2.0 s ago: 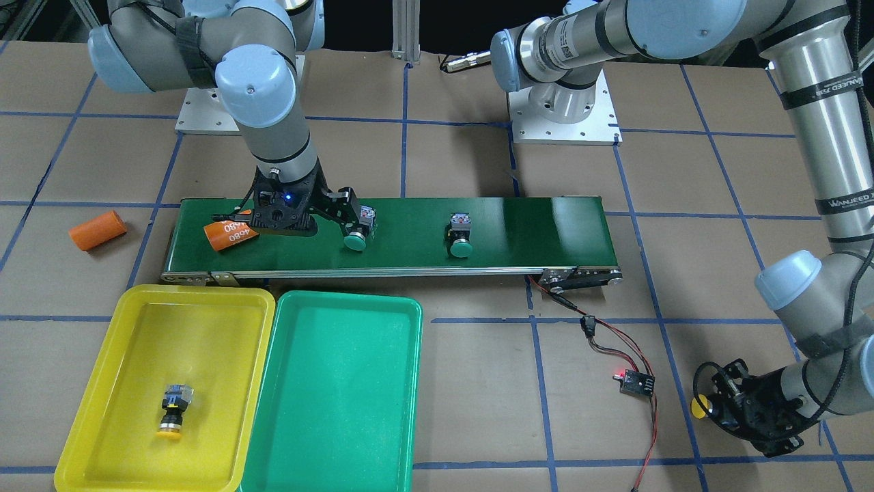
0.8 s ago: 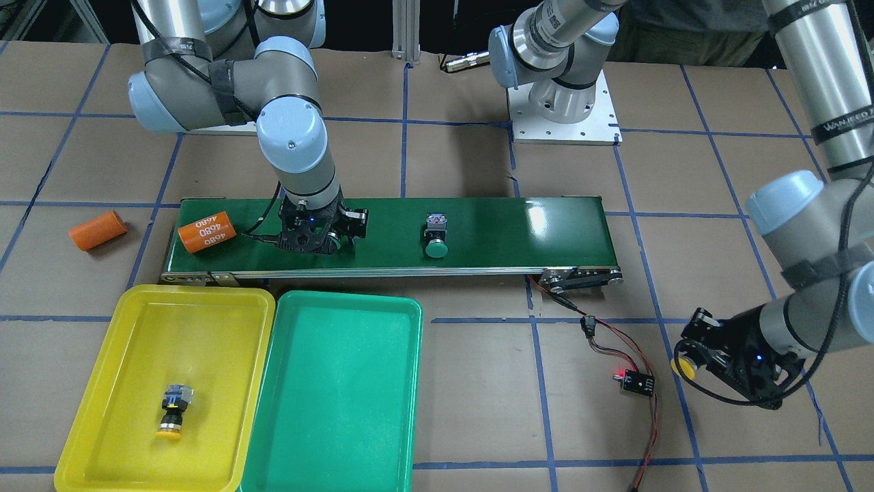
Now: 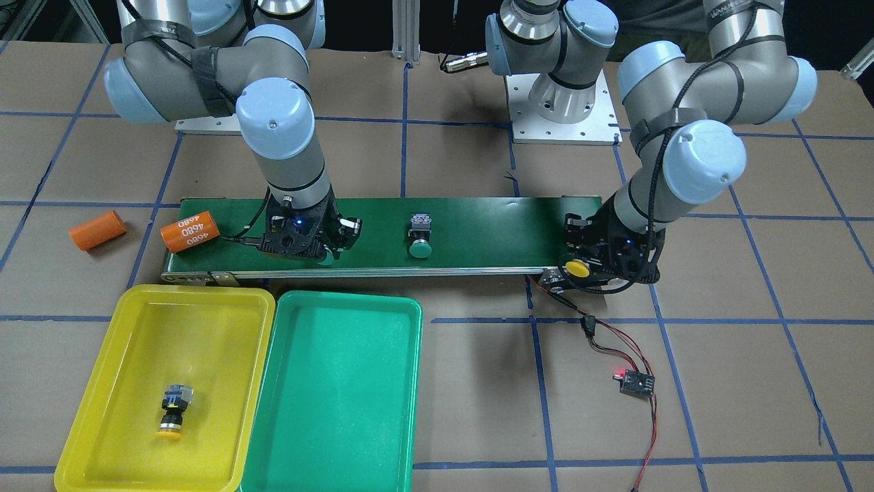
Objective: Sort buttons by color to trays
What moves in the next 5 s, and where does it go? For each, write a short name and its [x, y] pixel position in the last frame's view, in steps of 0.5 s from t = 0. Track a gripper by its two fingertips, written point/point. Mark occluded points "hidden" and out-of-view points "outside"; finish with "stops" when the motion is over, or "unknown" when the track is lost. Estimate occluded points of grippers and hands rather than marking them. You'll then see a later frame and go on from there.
green push button: [329, 239] [306, 335] [305, 361] [304, 387] [303, 396] stops
green push button: [421, 235] [409, 235] [401, 235] [393, 235] [384, 235] [373, 235] [364, 236] [354, 236] [342, 236] [332, 238] [323, 251]
yellow push button: [582, 260] [547, 227] [532, 229] [517, 230] [505, 230] [495, 230] [486, 230] [477, 230] [463, 231] [453, 231] [444, 231]
orange cylinder with white numbers: [190, 231] [175, 234] [148, 245] [122, 257] [108, 269] [105, 276] stops
robot's left gripper: [587, 244]/[563, 240] [550, 215]/[527, 218] [533, 217]/[508, 221] [560, 217]/[513, 225] [580, 194]/[528, 202] [599, 168]/[542, 178] [613, 161]/[555, 170] [613, 154]/[554, 161] [611, 154]/[551, 158] [617, 156]/[555, 160] [620, 157]/[558, 161]
robot's right gripper: [332, 263]/[313, 261] [314, 351]/[293, 348] [326, 392]/[276, 382] [313, 329]/[258, 317] [304, 225]/[247, 212] [312, 214]/[258, 202] [335, 218]/[284, 209] [356, 234]/[307, 227] [353, 240]/[305, 232] [342, 242]/[313, 238] [329, 247]/[309, 244]

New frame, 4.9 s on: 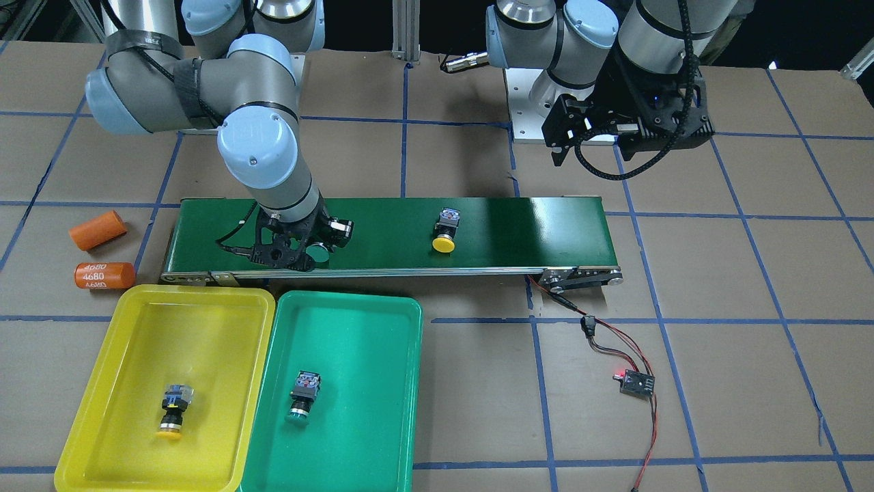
green push button: [324, 241] [322, 298] [320, 355] [332, 374] [340, 387] stops
yellow push button: [445, 231] [437, 231] [428, 231] [417, 231] [406, 231] [397, 231] [388, 231] [377, 231] [367, 231] [355, 232] [342, 234]
robot's right gripper: [331, 245]/[311, 242] [318, 288]/[295, 284] [334, 371]/[311, 367] [358, 364]/[309, 358] [323, 273]/[267, 262] [313, 220]/[259, 208] [310, 228]/[257, 216] [305, 230]/[252, 218] [332, 230]/[282, 220] [355, 241]/[306, 233] [363, 243]/[317, 235]

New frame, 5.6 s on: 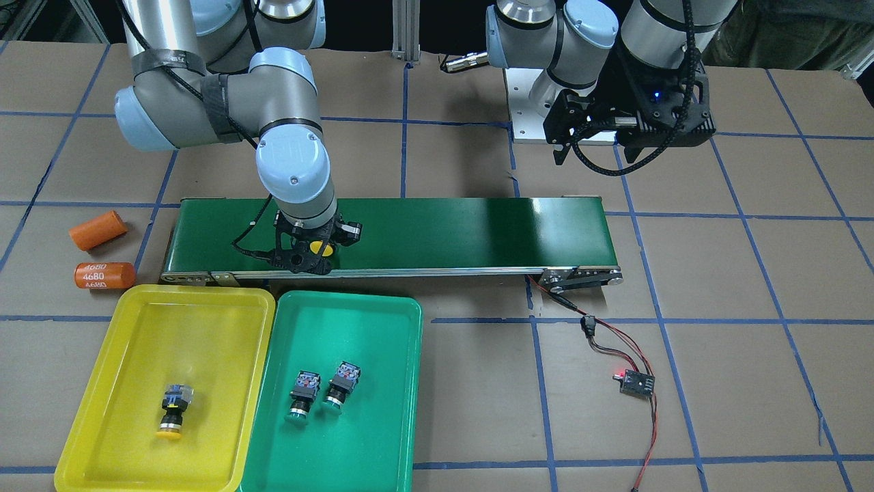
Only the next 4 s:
yellow push button: [325, 238] [275, 284] [226, 330] [208, 368] [227, 398] [231, 405] stops
robot's right gripper: [334, 242]/[317, 239] [304, 257]/[285, 252] [216, 319]/[195, 313] [214, 385]/[192, 380] [227, 338]/[169, 327] [215, 211]/[151, 198] [226, 176]/[164, 165] [256, 165]/[194, 160] [257, 147]/[193, 143]

